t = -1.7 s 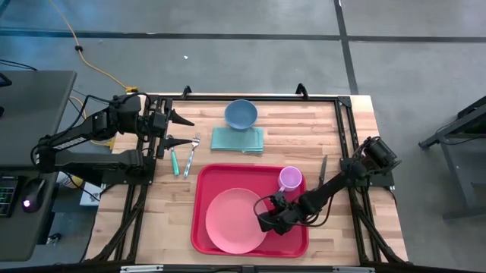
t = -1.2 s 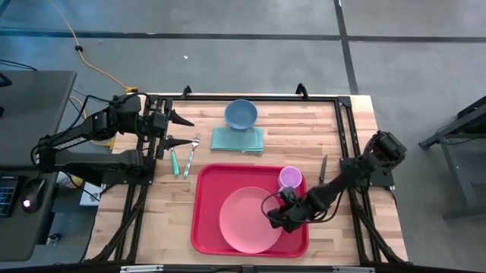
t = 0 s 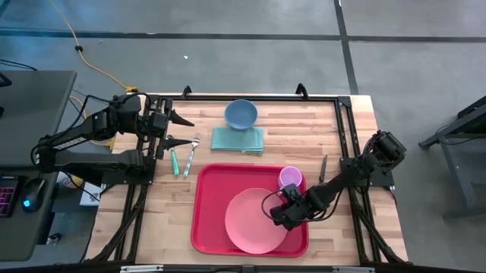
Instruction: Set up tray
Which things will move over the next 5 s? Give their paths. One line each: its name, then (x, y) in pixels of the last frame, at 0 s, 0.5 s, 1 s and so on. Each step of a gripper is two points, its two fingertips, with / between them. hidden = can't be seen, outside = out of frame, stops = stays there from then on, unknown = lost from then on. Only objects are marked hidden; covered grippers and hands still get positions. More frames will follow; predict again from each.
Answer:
robot's right gripper: (282, 212)/(285, 210) (271, 212)/(278, 208) (269, 167)/(273, 161) (268, 110)/(273, 105) (251, 85)/(256, 80) (251, 97)/(254, 89) (246, 117)/(247, 108) (244, 130)/(245, 122) (242, 130)/(243, 123) (245, 134)/(246, 129) (239, 118)/(239, 118)

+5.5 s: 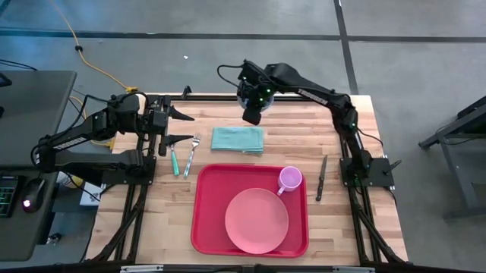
blue bowl: (255, 96) (248, 114) (258, 151) (267, 188) (271, 212) (267, 212) (265, 213) (263, 215) stops
robot's right gripper: (249, 110)/(249, 110) (247, 130)/(247, 130) (252, 173)/(252, 173) (264, 210)/(264, 210) (265, 231)/(265, 231) (256, 225)/(256, 225) (254, 225)/(254, 225) (252, 233)/(252, 233) (249, 235)/(249, 234) (244, 239)/(247, 231) (236, 225)/(238, 219)

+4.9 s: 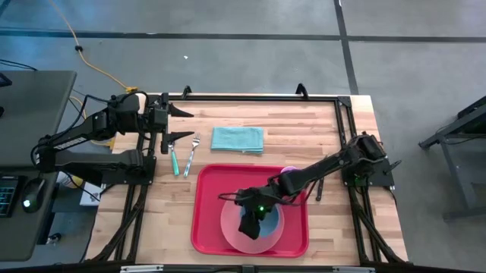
robot's left gripper: (193, 115)/(193, 133) (193, 116)/(193, 133) (195, 118)/(194, 135) (196, 114)/(197, 130) (210, 124)/(207, 137) (214, 122)/(211, 134) (217, 125)/(214, 136) (222, 123)/(219, 134) (227, 121)/(224, 132) (237, 117)/(233, 127) (235, 122)/(231, 132)
robot's right gripper: (238, 231)/(240, 224) (230, 194)/(232, 188) (266, 146)/(268, 139) (332, 109)/(337, 104) (328, 129)/(333, 124) (332, 134)/(336, 130) (331, 134)/(334, 129) stops

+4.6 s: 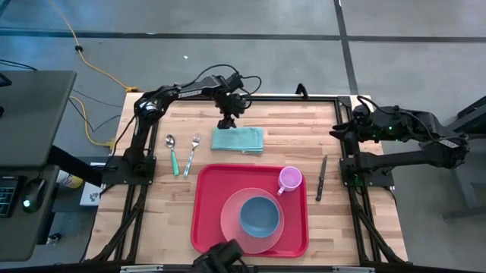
folded teal napkin: (237, 140) (237, 140) (237, 140) (237, 140) (237, 140) (236, 137) (234, 126) (234, 115) (200, 117) (194, 130) (192, 151)
robot's left gripper: (238, 118)/(235, 128) (235, 123)/(231, 132) (235, 123)/(233, 132) (235, 126)/(233, 135) (234, 130)/(234, 132) (234, 133)/(234, 133) (236, 122)/(236, 122) (231, 108)/(231, 108) (200, 105)/(200, 105) (175, 104)/(175, 104) (189, 143)/(189, 143)

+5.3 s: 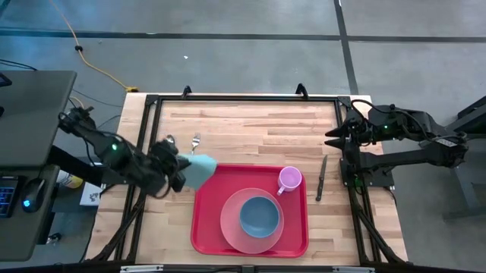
pink plate: (252, 221) (252, 221) (252, 221) (252, 221) (252, 221) (252, 221) (256, 220) (260, 219) (263, 219) stops
blue bowl: (260, 216) (260, 216) (260, 216) (260, 216) (260, 216) (260, 216) (264, 216) (268, 216) (272, 216) stops
folded teal napkin: (194, 170) (211, 199) (209, 206) (211, 210) (213, 212) (213, 214) (217, 212) (222, 210) (222, 212) (219, 216) (221, 216)
robot's left gripper: (190, 162)/(190, 162) (206, 190)/(206, 190) (205, 208)/(205, 208) (203, 209)/(203, 209) (208, 207)/(208, 208) (208, 214)/(208, 214) (215, 215)/(215, 215) (220, 213)/(220, 213) (222, 212)/(222, 212) (208, 217)/(208, 217) (210, 216)/(213, 219)
robot's right gripper: (324, 142)/(325, 135) (324, 145)/(325, 138) (325, 148)/(325, 142) (319, 146)/(319, 140) (318, 154)/(316, 148) (318, 156)/(317, 149) stops

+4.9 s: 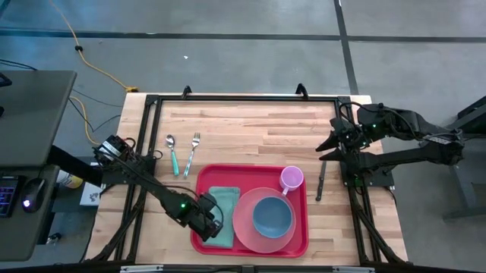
robot's left gripper: (210, 217)/(213, 219) (207, 207)/(211, 211) (209, 195)/(213, 198) (218, 182)/(221, 185) (214, 184)/(220, 189) (210, 187)/(218, 193) (212, 189)/(215, 190) (212, 188)/(212, 189) (208, 188)/(208, 188) (208, 187)/(210, 188) (216, 163)/(220, 166)

